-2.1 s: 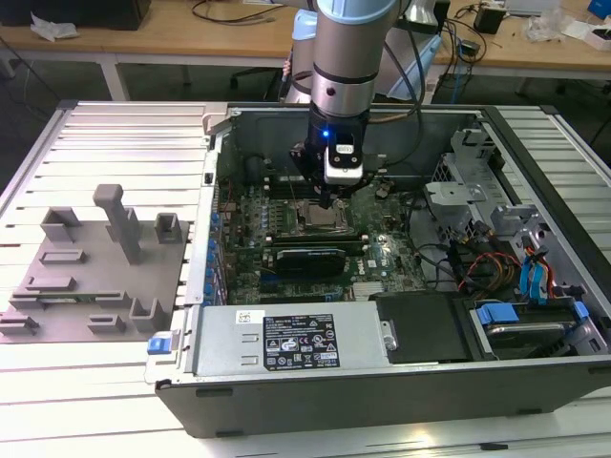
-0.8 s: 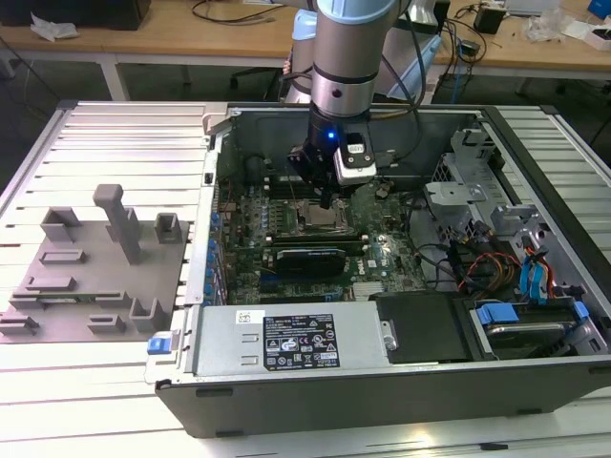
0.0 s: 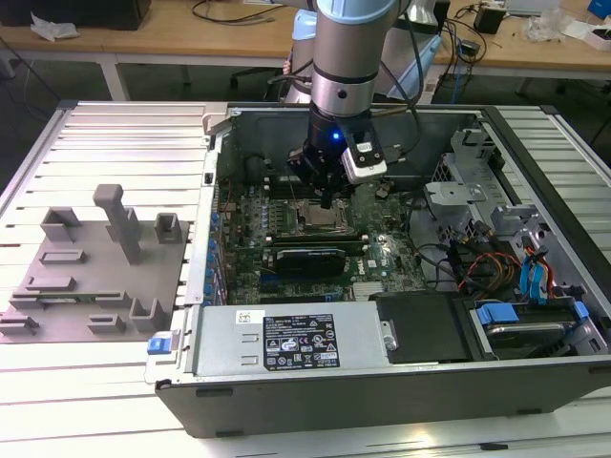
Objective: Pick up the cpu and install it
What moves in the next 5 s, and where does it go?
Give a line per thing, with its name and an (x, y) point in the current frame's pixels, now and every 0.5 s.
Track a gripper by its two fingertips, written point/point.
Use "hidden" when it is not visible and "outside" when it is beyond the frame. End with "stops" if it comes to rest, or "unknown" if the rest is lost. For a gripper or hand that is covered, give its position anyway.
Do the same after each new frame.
gripper: (327, 207)/(326, 206) (327, 207)/(326, 207) (326, 209)/(326, 209) (321, 211)/(320, 211) (314, 212)/(313, 212) (307, 214)/(306, 214) (307, 214)/(306, 214) (306, 216)/(306, 216) stops

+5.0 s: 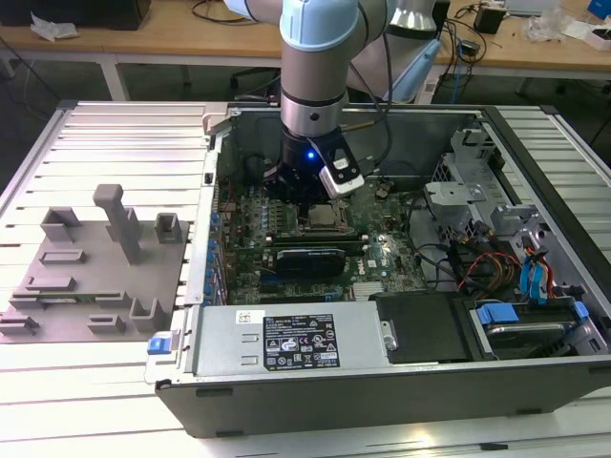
metal CPU socket load plate: (302, 211) (303, 211) (305, 210) (306, 210) (308, 210) (310, 211) (313, 212) (316, 213) stops
gripper: (304, 219)/(303, 219) (304, 220)/(303, 220) (304, 220)/(303, 220) (304, 220)/(303, 220) (304, 218)/(304, 218) (304, 217)/(304, 217) (304, 213)/(304, 213) (310, 212)/(310, 212) (322, 212)/(322, 212) (324, 211)/(324, 211) (325, 207)/(324, 207)

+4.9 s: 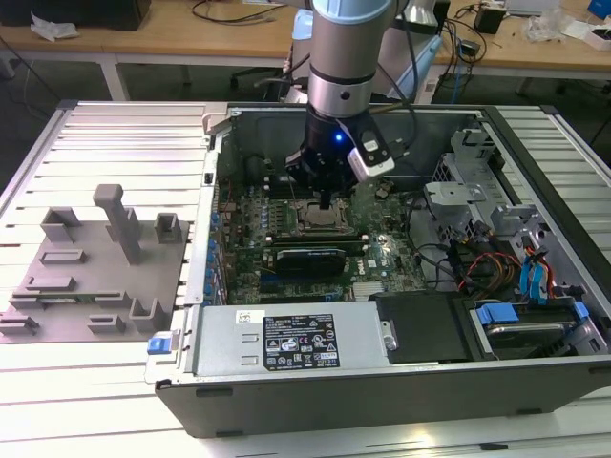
gripper: (324, 207)/(324, 207) (325, 207)/(324, 207) (325, 207)/(324, 207) (325, 206)/(324, 206) (325, 204)/(324, 204) (325, 200)/(325, 200) (326, 198)/(325, 198) (326, 198)/(325, 198) (322, 198)/(321, 198) (313, 198)/(312, 198) (302, 198)/(302, 198)

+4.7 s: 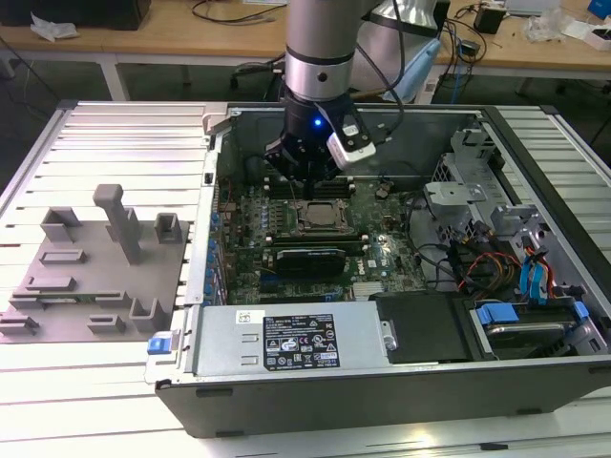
gripper: (309, 198)/(308, 198) (299, 198)/(298, 198) (292, 199)/(292, 199) (292, 199)/(291, 199) (292, 195)/(292, 195) (289, 195)/(288, 195) (284, 192)/(283, 192) (281, 184)/(281, 184) (280, 178)/(280, 178) (279, 173)/(278, 173) (284, 173)/(284, 173)

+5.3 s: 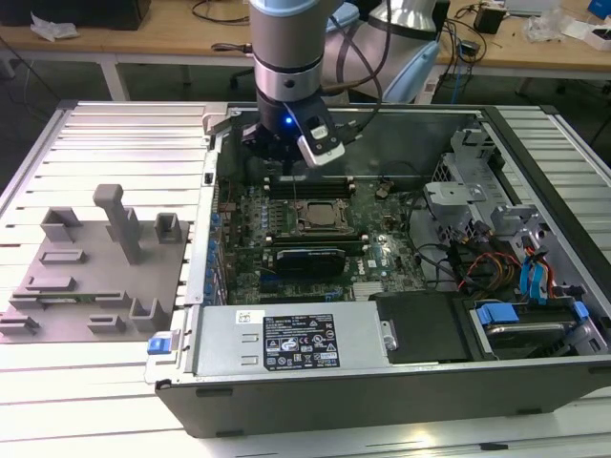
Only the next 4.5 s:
thin metal socket lever: (294, 188) (300, 189) (306, 190) (312, 191) (315, 192) stops
gripper: (290, 173)/(289, 173) (301, 174)/(301, 174) (307, 174)/(307, 174) (309, 175)/(308, 175) (309, 179)/(309, 179) (311, 184)/(311, 184) (315, 186)/(315, 186) (317, 189)/(317, 189) (321, 191)/(320, 191) (322, 191)/(322, 191)

